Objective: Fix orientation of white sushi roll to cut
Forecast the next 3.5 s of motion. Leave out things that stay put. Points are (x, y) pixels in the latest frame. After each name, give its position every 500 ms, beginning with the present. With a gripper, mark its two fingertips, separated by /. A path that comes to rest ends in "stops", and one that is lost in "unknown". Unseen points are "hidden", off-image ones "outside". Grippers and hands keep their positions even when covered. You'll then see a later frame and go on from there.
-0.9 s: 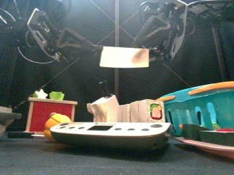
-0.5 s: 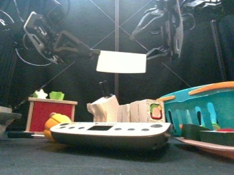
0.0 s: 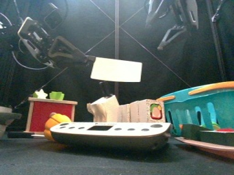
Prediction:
toy cleaver with white blade and black handle: (112, 69) (112, 64) (114, 59) (116, 59) (106, 67) (99, 68) stops
white toy sushi roll: (141, 112) (141, 112) (141, 112) (141, 112) (141, 112) (141, 112) (141, 112) (133, 111)
left gripper: (88, 59)/(87, 64) (89, 56)/(87, 60) (90, 51)/(89, 55) (92, 51)/(91, 55) (84, 58)/(82, 63) (77, 59)/(75, 64) stops
right gripper: (147, 27)/(158, 49) (142, 43)/(148, 54) (136, 51)/(141, 55) (136, 53)/(140, 55) (140, 66)/(144, 68) (153, 93)/(157, 95) (153, 102)/(162, 105) (142, 103)/(150, 107)

